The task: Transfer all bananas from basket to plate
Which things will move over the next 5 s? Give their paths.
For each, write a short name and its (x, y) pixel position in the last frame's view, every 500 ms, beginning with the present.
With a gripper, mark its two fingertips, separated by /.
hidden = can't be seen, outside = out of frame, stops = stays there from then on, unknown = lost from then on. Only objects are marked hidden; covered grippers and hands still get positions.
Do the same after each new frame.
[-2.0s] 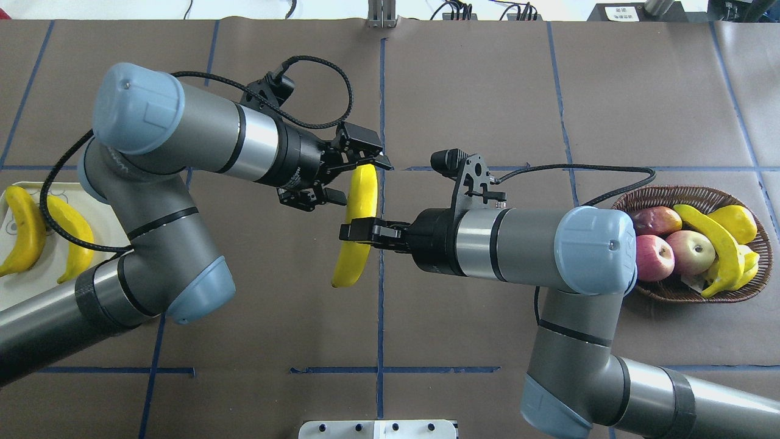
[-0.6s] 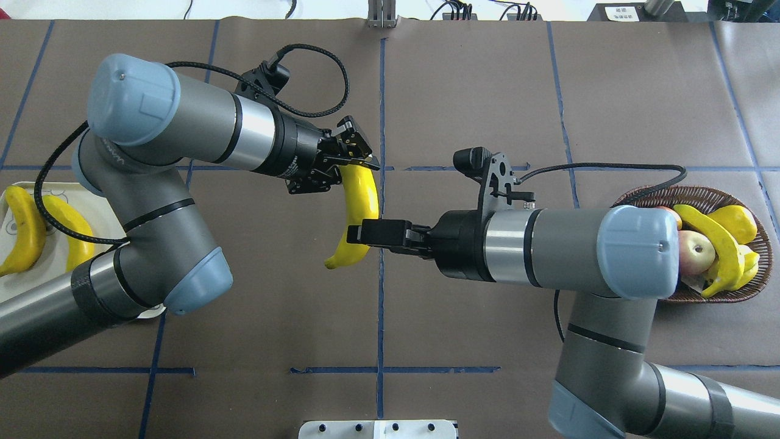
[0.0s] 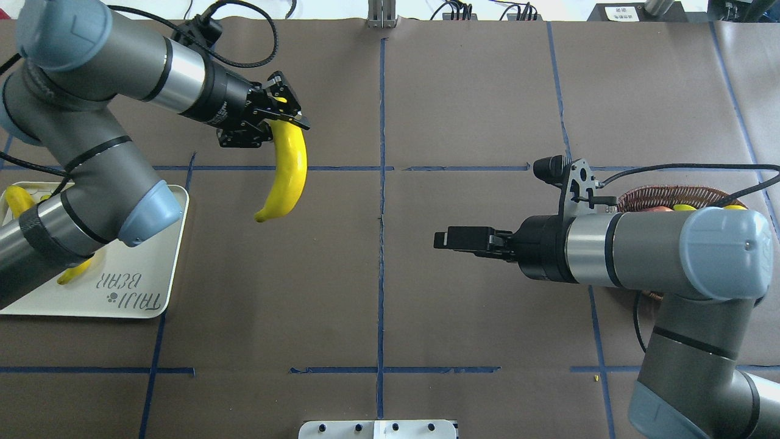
yellow banana: (288, 171) (177, 200) (117, 237) stops
bright yellow banana: (721, 248) (721, 248) (721, 248) (721, 248) (721, 248) (721, 248) (721, 248) (721, 248) (721, 248) (718, 243) (714, 221)
robot's left gripper: (290, 139)/(305, 127) (176, 157)/(191, 148) (112, 200)/(129, 194) (101, 217)/(132, 208) (109, 211)/(152, 199) (126, 202)/(168, 190) (129, 201)/(171, 187) stops
robot's right gripper: (436, 240)/(477, 248) (509, 198)/(556, 198) (564, 168)/(611, 167) (580, 162)/(627, 161) (643, 184)/(690, 179) (697, 214)/(744, 212) (712, 229)/(758, 239) (713, 229)/(752, 247) (702, 241)/(739, 259) (700, 251)/(733, 265) (710, 254)/(726, 261)

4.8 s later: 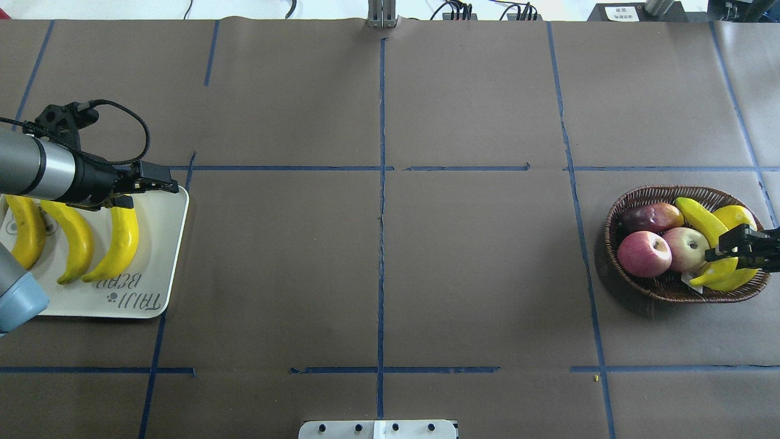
bright yellow banana: (714, 239) (713, 198) (668, 166) (530, 152) (433, 148) (414, 165) (395, 181) (392, 184) (389, 180) (382, 174) (217, 204)
robot's left gripper: (133, 200)/(175, 186) (135, 199)/(177, 185) (165, 191)/(206, 176) (242, 177)/(280, 152) (306, 168)/(343, 134) (339, 161)/(377, 125) (361, 169)/(399, 136) (378, 167)/(397, 150) (377, 160)/(391, 146) (304, 153)/(318, 142) (188, 186)/(203, 178)
robot's right gripper: (707, 256)/(724, 264) (720, 237)/(736, 245) (662, 172)/(677, 179) (498, 150)/(517, 155) (410, 178)/(431, 181) (384, 201)/(406, 202) (382, 203)/(404, 204) (382, 204)/(404, 205) (372, 204)/(421, 205) (410, 194)/(463, 196) (522, 153)/(577, 146)

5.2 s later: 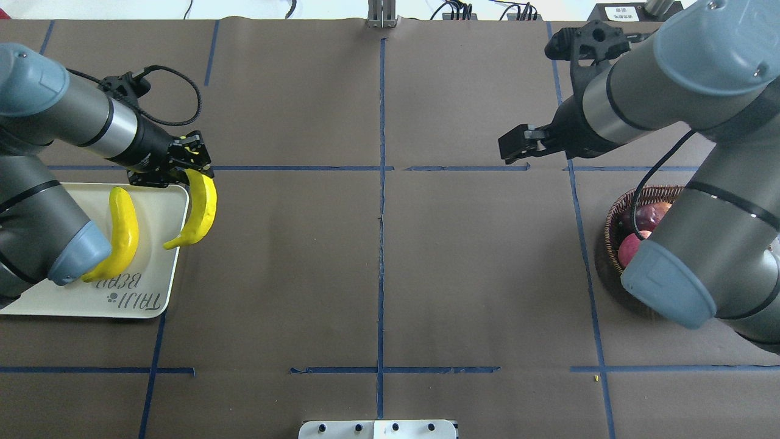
bright yellow banana: (199, 207) (149, 238) (143, 240) stops
robot's left gripper: (168, 200)/(183, 192) (139, 220)/(155, 212) (120, 220)/(152, 206) (88, 211)/(134, 198) outside/(36, 178) outside outside outside outside stops
robot's right gripper: (557, 142)/(613, 130) (597, 127)/(651, 114) (601, 122)/(656, 110) (621, 144)/(676, 133) (696, 127)/(750, 112) outside outside outside outside outside outside

